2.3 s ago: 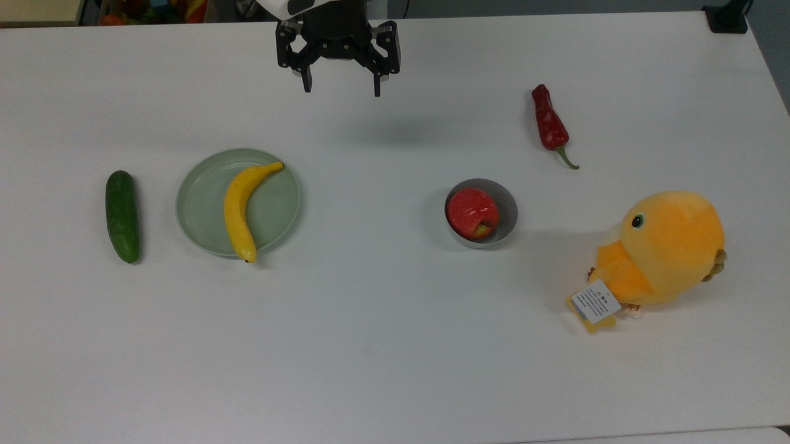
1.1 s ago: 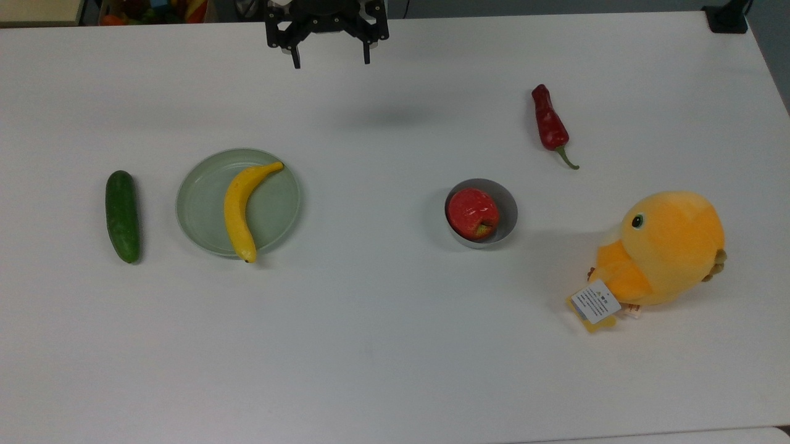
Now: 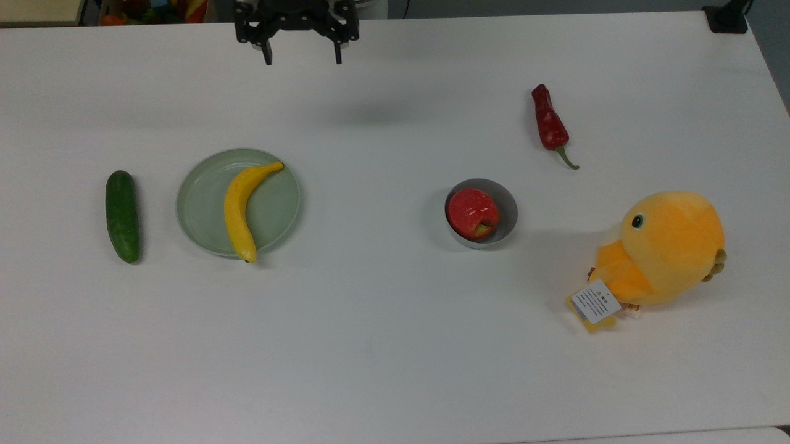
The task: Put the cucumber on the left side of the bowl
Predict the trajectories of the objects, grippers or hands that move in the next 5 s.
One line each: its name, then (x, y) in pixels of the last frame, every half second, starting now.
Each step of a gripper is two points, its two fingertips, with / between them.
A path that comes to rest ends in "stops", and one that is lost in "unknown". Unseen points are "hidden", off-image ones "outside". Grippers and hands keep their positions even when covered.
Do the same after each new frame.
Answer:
green cucumber: (122, 216) (122, 216) (122, 216) (122, 216) (122, 216) (122, 216) (117, 218) (109, 220) (121, 216) (241, 192) (401, 170)
gripper: (272, 60)/(336, 59) (187, 65)/(251, 67) (116, 98)/(178, 100) (86, 133)/(146, 135) (80, 172)/(139, 174) (85, 191)/(143, 192) (95, 203)/(133, 202) (97, 203)/(126, 203) (97, 202)/(128, 204) (216, 178)/(248, 179) (387, 150)/(417, 150)

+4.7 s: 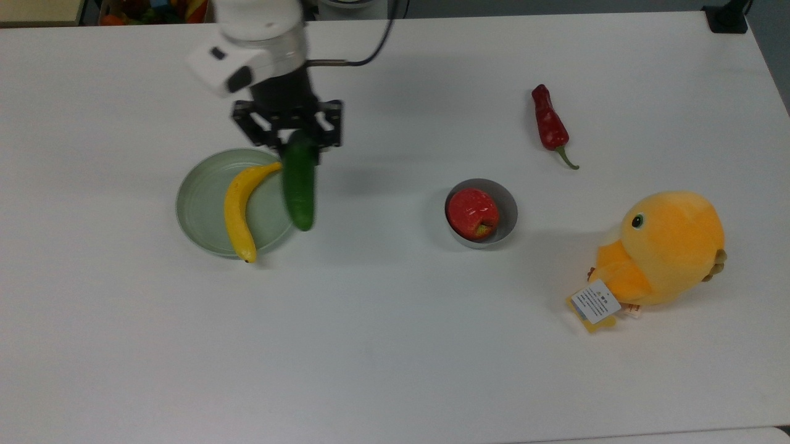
green cucumber: (299, 180) (434, 166) (502, 163) (526, 184) (535, 196) (529, 203) stops
gripper: (282, 163)/(313, 163) (432, 142)/(462, 142) (491, 146)/(520, 145) (514, 171)/(542, 169) (520, 183)/(547, 180) (513, 187)/(540, 185) (499, 185)/(552, 181) (503, 156)/(558, 151) (450, 98)/(511, 97) (320, 81)/(385, 87) (281, 58)/(347, 66)

